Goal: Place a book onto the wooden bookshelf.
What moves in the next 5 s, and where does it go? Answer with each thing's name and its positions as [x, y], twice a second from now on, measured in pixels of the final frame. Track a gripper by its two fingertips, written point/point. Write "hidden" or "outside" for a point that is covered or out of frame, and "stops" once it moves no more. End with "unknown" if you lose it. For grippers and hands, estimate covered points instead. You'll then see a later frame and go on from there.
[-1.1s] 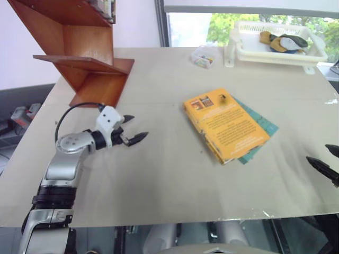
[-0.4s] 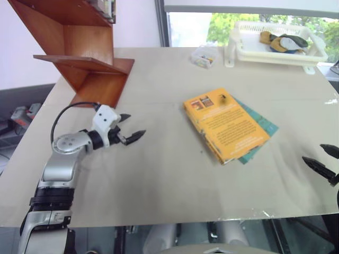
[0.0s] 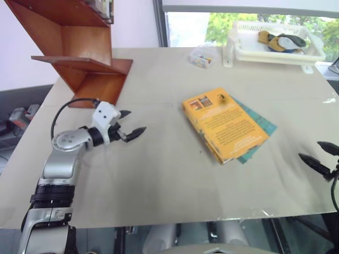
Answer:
yellow book: [223, 124] [219, 123] [210, 124] [196, 125] [189, 124] [190, 124] [192, 122] [194, 120] [191, 76] [170, 36] [99, 26]
teal book: [232, 125] [229, 124] [221, 125] [207, 125] [200, 124] [200, 124] [201, 124] [203, 124] [204, 125] stops
left gripper: [131, 112]/[147, 127] [134, 108]/[147, 125] [135, 113]/[144, 133] [135, 123]/[142, 147] [134, 120]/[143, 138] [151, 127]/[158, 131] [172, 136]/[175, 130] [179, 137]/[183, 132] [169, 90]/[172, 81] [141, 43]/[143, 31] [69, 32]/[69, 21]
right gripper: [298, 153]/[317, 142] [275, 120]/[295, 112] [260, 117]/[276, 110] [242, 122]/[252, 110] [251, 126]/[265, 111] [269, 137]/[284, 114] [276, 145]/[289, 117] [274, 146]/[288, 119] [277, 135]/[291, 109] [279, 125]/[292, 99] [280, 123]/[291, 97]

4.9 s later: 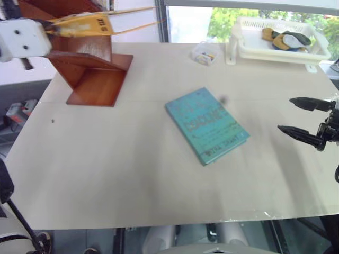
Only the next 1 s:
yellow book: [105, 23] [73, 39] [73, 42]
left gripper: [73, 29]/[73, 17] [53, 48]/[53, 35] [57, 50]/[57, 37]
right gripper: [277, 126]/[289, 100] [290, 112]/[300, 84] [319, 109]/[311, 76]

